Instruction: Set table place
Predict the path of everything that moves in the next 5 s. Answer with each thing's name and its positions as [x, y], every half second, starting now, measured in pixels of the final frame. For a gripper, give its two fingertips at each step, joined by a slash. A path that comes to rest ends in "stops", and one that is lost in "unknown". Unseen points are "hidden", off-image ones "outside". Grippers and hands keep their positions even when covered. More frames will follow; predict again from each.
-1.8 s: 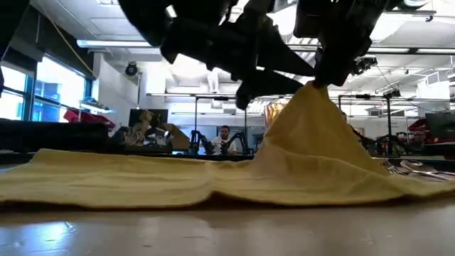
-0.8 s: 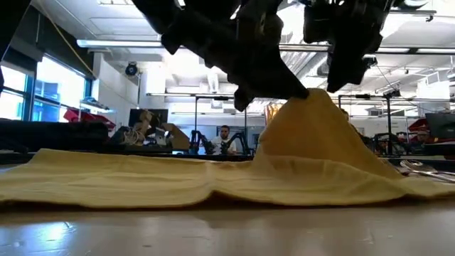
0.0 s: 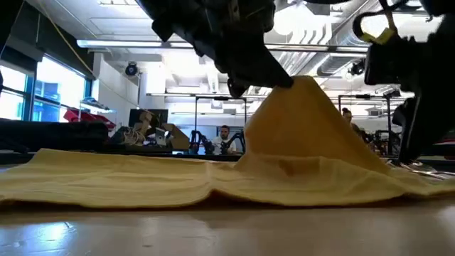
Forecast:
yellow cloth napkin: [240, 166] [238, 166] [238, 114] [224, 110] [225, 83] [241, 73] [304, 128] [311, 155] [318, 182] [318, 194] [316, 199]
left gripper: [291, 86]/[294, 82] [288, 84]/[291, 80] [238, 0]/[242, 0] outside outside outside [159, 53]/[165, 47] [165, 106]/[177, 98] [172, 159]/[190, 150] [188, 151]/[201, 144] [204, 144]/[213, 139]
right gripper: [406, 164]/[400, 156] [411, 183]/[395, 169] [385, 26]/[378, 20] outside outside outside [353, 58]/[348, 53] outside outside outside [422, 95]/[411, 89]

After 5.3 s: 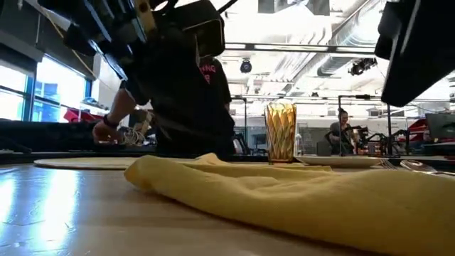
yellow cloth napkin: [316, 199] [316, 199] [315, 199] [315, 199] [309, 190] [296, 185] [273, 203] [269, 212] [262, 211] [245, 198] [226, 182]
left gripper: [212, 155]/[222, 149] [258, 177]/[266, 169] [246, 182]/[254, 174] [258, 170]/[267, 163] [259, 146]/[269, 140] [251, 130]/[261, 124] [215, 158]/[228, 149] [186, 171]/[204, 159] [166, 164]/[185, 151] [131, 120]/[147, 106] [107, 74]/[123, 59]
right gripper: [398, 107]/[384, 100] [405, 102]/[387, 97] [406, 100]/[388, 95] [401, 101]/[385, 96] [401, 102]/[384, 97] [389, 116]/[372, 109] [340, 169]/[326, 156] [352, 186]/[334, 178] [352, 186]/[334, 178] [351, 161]/[336, 154] [371, 138]/[363, 132]

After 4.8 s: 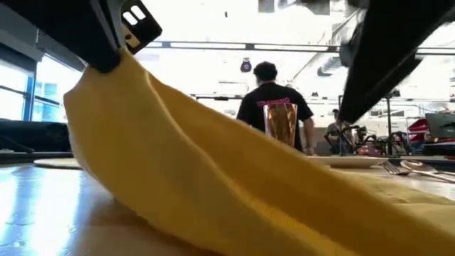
yellow cloth napkin: [227, 181] [224, 182] [220, 183] [248, 161] [275, 138] [289, 134] [285, 154] [287, 160] [291, 169] [299, 177] [300, 181]
left gripper: [105, 72]/[122, 57] [109, 76]/[125, 61] [114, 80]/[128, 65] [148, 59]/[159, 48] [182, 38]/[189, 30] [205, 45]/[211, 40] [213, 87]/[218, 83] [217, 102]/[222, 99] [219, 123]/[224, 119] [219, 149]/[223, 145] [217, 117]/[221, 114]
right gripper: [350, 124]/[340, 119] [402, 160]/[397, 153] [454, 196]/[454, 186] [426, 134]/[421, 126] [396, 73]/[386, 66] [363, 63]/[353, 57] [332, 117]/[327, 112] [333, 121]/[328, 117] [340, 136]/[335, 132] [343, 151]/[339, 148] [339, 122]/[334, 119]

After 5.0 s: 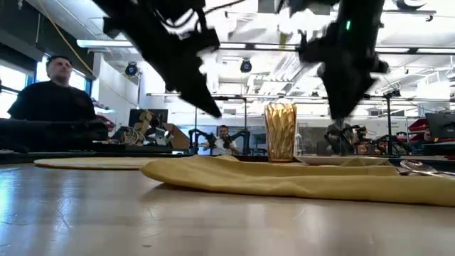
yellow cloth napkin: [300, 181] [300, 181] [300, 181] [301, 181] [304, 182] [296, 163] [295, 148] [294, 148] [289, 152] [249, 166] [238, 168]
left gripper: [217, 117]/[221, 114] [223, 120]/[227, 116] [203, 158]/[215, 153] [197, 149]/[210, 150] [204, 164]/[214, 160] [215, 143]/[222, 139] [218, 128]/[223, 124] [213, 132]/[218, 129] [205, 143]/[210, 139] [156, 158]/[166, 149] [185, 99]/[188, 96]
right gripper: [339, 122]/[334, 119] [344, 130]/[340, 125] [381, 171]/[361, 164] [386, 179]/[368, 171] [388, 180]/[371, 171] [364, 151]/[355, 145] [357, 126]/[352, 122] [359, 128]/[354, 124] [357, 142]/[352, 137] [390, 166]/[384, 161] [358, 113]/[353, 110]

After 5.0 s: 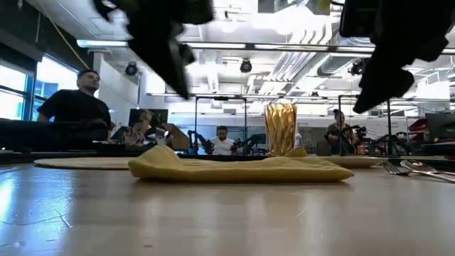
yellow cloth napkin: [238, 168] [238, 168] [100, 178] [36, 166] [25, 161] stops
round woven placemat: [126, 163] [126, 163] [126, 163] [126, 163] [126, 163] [126, 163] [127, 163] [157, 170] [205, 184] [218, 191] [231, 198]
left gripper: [185, 99]/[188, 96] [245, 169]/[250, 166] [146, 176]/[158, 174] outside outside outside [131, 134]/[136, 132] [183, 170]/[189, 168] [219, 159]/[227, 157] [223, 110]/[229, 107] [227, 61]/[232, 56]
right gripper: [358, 113]/[353, 110] [360, 58]/[356, 54] [335, 5]/[331, 2] outside outside outside [339, 12]/[334, 9] outside outside outside outside

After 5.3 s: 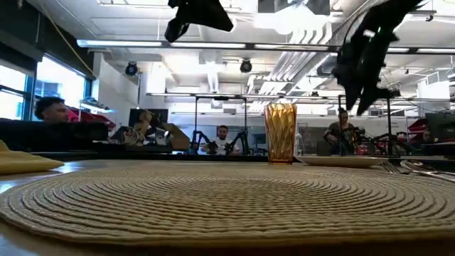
round woven placemat: [238, 203] [238, 203] [238, 203] [238, 203] [238, 203] [238, 203] [238, 203] [238, 203] [237, 203] [234, 204] [228, 209]
yellow patterned plate: [341, 161] [341, 161] [341, 161] [339, 161] [332, 161] [330, 158] [321, 138] [316, 106] [316, 130] [289, 148] [230, 157]
amber faceted glass: [281, 132] [281, 132] [281, 132] [278, 132] [271, 132] [270, 132] [269, 132] [263, 132] [245, 131] [233, 130] [230, 131]
left gripper: [229, 31]/[233, 26] [226, 30]/[230, 25] [227, 32]/[231, 27] [228, 31]/[232, 26] [228, 30]/[233, 25] [229, 29]/[233, 24] [229, 23]/[233, 18] [224, 6]/[228, 1] outside outside outside
right gripper: [359, 115]/[348, 110] [356, 148]/[339, 146] [358, 158]/[344, 157] [357, 159]/[346, 158] [353, 159]/[345, 157] [348, 154]/[342, 153] [338, 129]/[331, 128] [328, 95]/[322, 94] [318, 110]/[312, 109] [299, 122]/[293, 122] [270, 133]/[263, 133]

